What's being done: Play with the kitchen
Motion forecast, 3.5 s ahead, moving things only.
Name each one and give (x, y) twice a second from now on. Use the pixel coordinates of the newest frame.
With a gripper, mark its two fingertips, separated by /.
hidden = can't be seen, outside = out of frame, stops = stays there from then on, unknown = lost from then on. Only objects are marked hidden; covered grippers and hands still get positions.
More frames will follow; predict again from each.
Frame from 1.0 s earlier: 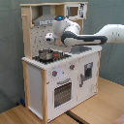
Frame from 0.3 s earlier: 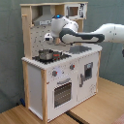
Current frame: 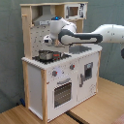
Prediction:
gripper: (50, 54)/(60, 56) (49, 55)/(59, 56) (49, 50)/(60, 52) (49, 46)/(60, 48) (48, 43)/(59, 45) (47, 41)/(58, 44) stops

